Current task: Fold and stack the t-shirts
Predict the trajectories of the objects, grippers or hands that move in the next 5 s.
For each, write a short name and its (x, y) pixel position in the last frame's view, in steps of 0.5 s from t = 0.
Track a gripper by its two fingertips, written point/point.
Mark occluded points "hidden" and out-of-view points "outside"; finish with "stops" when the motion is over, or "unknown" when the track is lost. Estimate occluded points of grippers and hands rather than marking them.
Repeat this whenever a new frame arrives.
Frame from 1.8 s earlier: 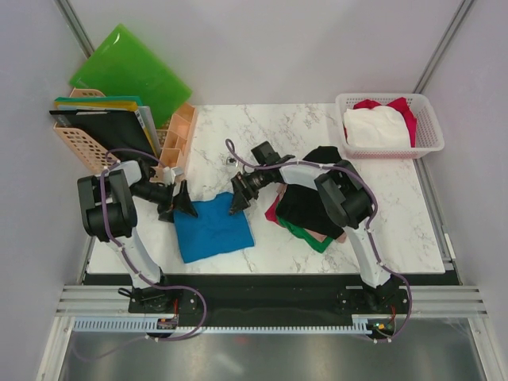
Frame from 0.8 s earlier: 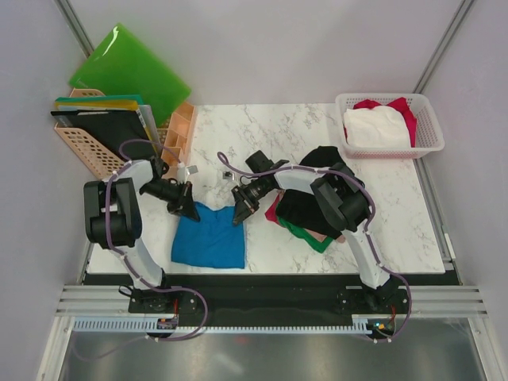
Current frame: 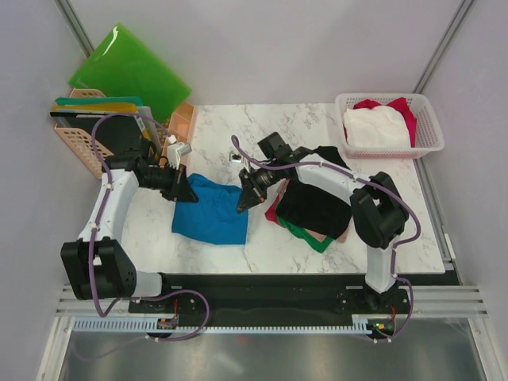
blue folded t-shirt: (210, 211) (225, 213) (237, 206) (267, 193) (293, 195) (310, 198) (321, 199) (322, 198) (321, 197) stops
robot's left gripper: (197, 199)/(197, 199) (213, 199)/(213, 199) (221, 188)/(221, 188) (248, 177)/(248, 177) (280, 171)/(280, 171) (299, 171)/(299, 171) (307, 174)/(307, 174) (309, 172)/(309, 172) (308, 173)/(308, 173) (298, 166)/(304, 178) (277, 147)/(287, 166)
robot's right gripper: (238, 211)/(238, 211) (247, 211)/(247, 211) (263, 215)/(263, 215) (292, 203)/(292, 203) (324, 196)/(324, 196) (345, 200)/(345, 200) (357, 200)/(357, 200) (359, 196)/(359, 196) (356, 200)/(367, 196) (357, 203)/(376, 195) (362, 195)/(385, 184)

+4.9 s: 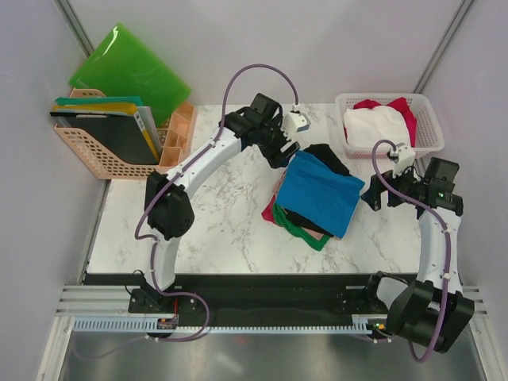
blue folded t-shirt: (319, 194) (319, 194) (319, 194) (320, 193) (319, 192) (320, 193) (321, 193) (318, 191) (339, 193) (385, 199) (418, 212)
stack of multicolored folded t-shirts: (313, 198) (313, 198) (313, 198) (313, 198) (313, 198) (313, 198) (313, 198) (310, 195) (328, 194) (368, 199) (396, 212)
robot's left gripper: (278, 148)/(288, 166) (240, 142)/(256, 165) (181, 149)/(204, 167) (179, 154)/(203, 171) (182, 165)/(204, 182) (183, 168)/(205, 185) (185, 173)/(206, 190) stops
robot's right gripper: (362, 196)/(384, 185) (353, 195)/(370, 184) (314, 186)/(326, 180) (304, 187)/(320, 180) (303, 185)/(321, 175) (308, 180)/(328, 168) (304, 201)/(322, 191) (302, 202)/(319, 189) (329, 200)/(346, 186) (371, 208)/(391, 196) (404, 228)/(427, 218)

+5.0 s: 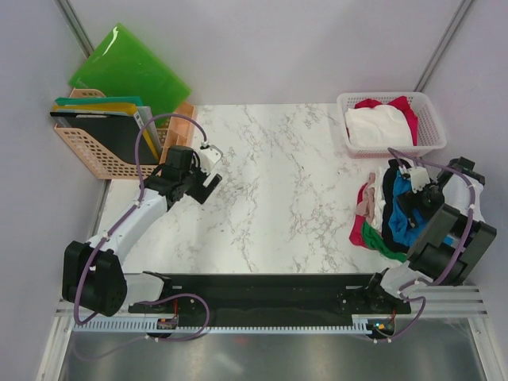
blue folded t-shirt: (421, 213) (418, 203) (414, 193) (407, 189) (408, 189) (410, 187) (410, 187) (410, 187) (411, 184) (410, 182) (403, 184)
stack of multicolored folded t-shirts: (398, 213) (397, 203) (395, 194) (393, 191) (393, 191) (393, 191) (393, 191) (393, 191) (393, 188) (391, 187) (387, 188)
robot's left gripper: (187, 173)/(208, 190) (187, 173)/(208, 190) (188, 174)/(208, 191) (188, 174)/(208, 191) (188, 176)/(208, 192) (181, 180)/(202, 196) (170, 179)/(193, 194) stops
robot's right gripper: (405, 228)/(428, 218) (416, 213)/(439, 206) (396, 199)/(417, 187) (393, 193)/(414, 181) (403, 164)/(434, 151) (408, 205)/(439, 205) (410, 210)/(410, 210) (420, 189)/(420, 189) (415, 196)/(415, 196) (412, 192)/(412, 192) (411, 192)/(411, 192)

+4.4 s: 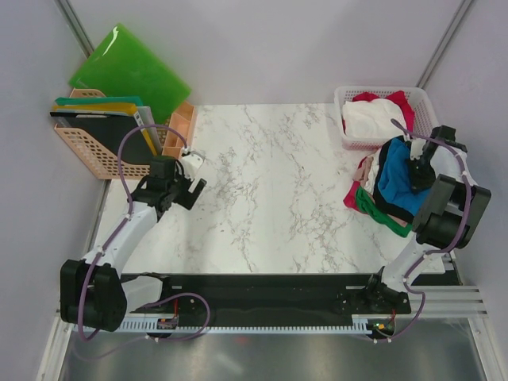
blue folded t-shirt: (411, 182) (405, 183) (399, 185) (395, 186) (392, 187) (390, 188) (389, 188) (410, 202) (431, 212) (432, 220) (432, 219)
stack of multicolored folded t-shirts: (392, 187) (388, 188) (384, 188) (382, 188) (382, 189) (381, 190) (381, 190) (399, 204) (414, 214) (418, 219) (418, 217)
robot's right gripper: (412, 192)/(412, 192) (412, 192)/(412, 192) (394, 183)/(417, 176) (390, 172)/(414, 167) (375, 165)/(395, 164) (368, 172)/(387, 169) (368, 174)/(389, 170) (388, 186)/(411, 182) (400, 200)/(421, 194) (397, 218)/(416, 205) (394, 218)/(410, 201)

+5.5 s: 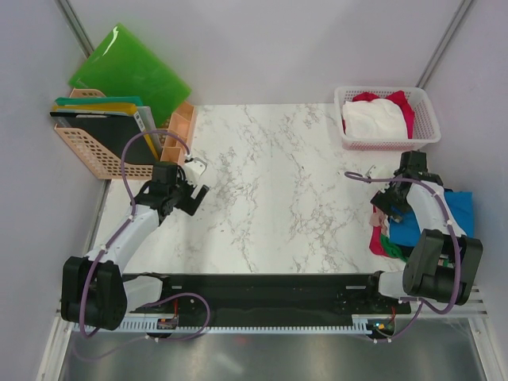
blue folded t-shirt: (432, 218) (434, 220) (435, 221) (434, 219) (433, 217) (429, 206) (426, 198) (425, 192) (423, 186) stops
stack of multicolored folded t-shirts: (418, 217) (418, 217) (418, 217) (418, 217) (418, 217) (416, 207) (414, 201) (413, 196) (412, 192) stops
robot's left gripper: (175, 187)/(197, 202) (175, 187)/(197, 202) (175, 190)/(196, 204) (175, 190)/(196, 204) (176, 186)/(197, 201) (176, 186)/(198, 200) (176, 186)/(197, 200) (175, 184)/(197, 198) (165, 167)/(191, 181) (151, 133)/(182, 134) (139, 140)/(170, 137)
robot's right gripper: (394, 218)/(410, 200) (391, 205)/(411, 186) (402, 213)/(433, 213) (415, 212)/(446, 219) (419, 229)/(445, 238) (417, 223)/(444, 225) (412, 199)/(439, 197) (419, 169)/(450, 165) (397, 138)/(430, 134) (388, 109)/(419, 109) (372, 112)/(404, 110)

